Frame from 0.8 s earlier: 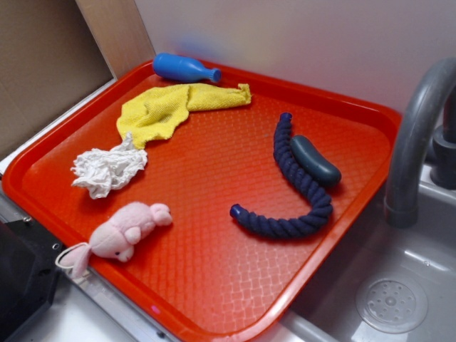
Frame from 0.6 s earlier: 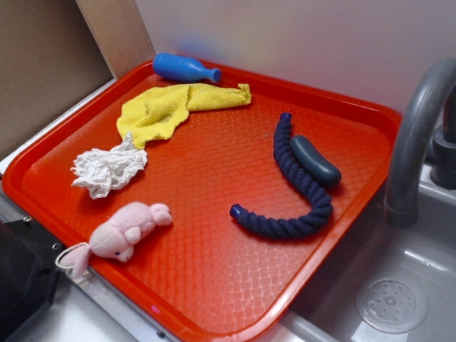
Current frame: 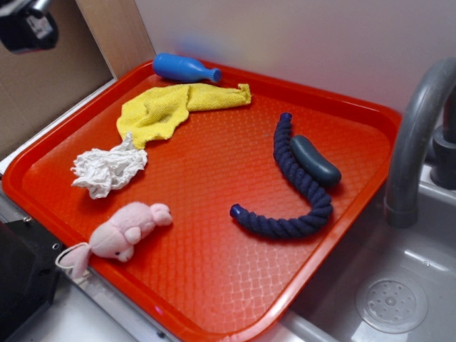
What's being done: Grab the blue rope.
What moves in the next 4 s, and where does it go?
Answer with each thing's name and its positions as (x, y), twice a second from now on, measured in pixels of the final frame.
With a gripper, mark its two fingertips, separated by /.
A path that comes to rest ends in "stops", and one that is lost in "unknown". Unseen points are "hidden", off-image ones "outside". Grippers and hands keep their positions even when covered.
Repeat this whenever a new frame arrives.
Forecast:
dark blue twisted rope: (301, 187) (301, 187) (301, 187) (301, 187) (301, 187) (301, 187) (302, 187) (296, 198) (218, 173)
dark green toy cucumber: (315, 162) (315, 162) (315, 162) (315, 162) (318, 164) (321, 166) (321, 166) (320, 172) (320, 176)
robot's right gripper: outside/(36, 37) (99, 94)/(163, 82) (174, 95)/(234, 77) (224, 103)/(283, 88) (247, 138)/(304, 128) (256, 145)/(311, 137) (276, 152)/(313, 148) (274, 162)/(300, 160) (192, 117)/(218, 119)

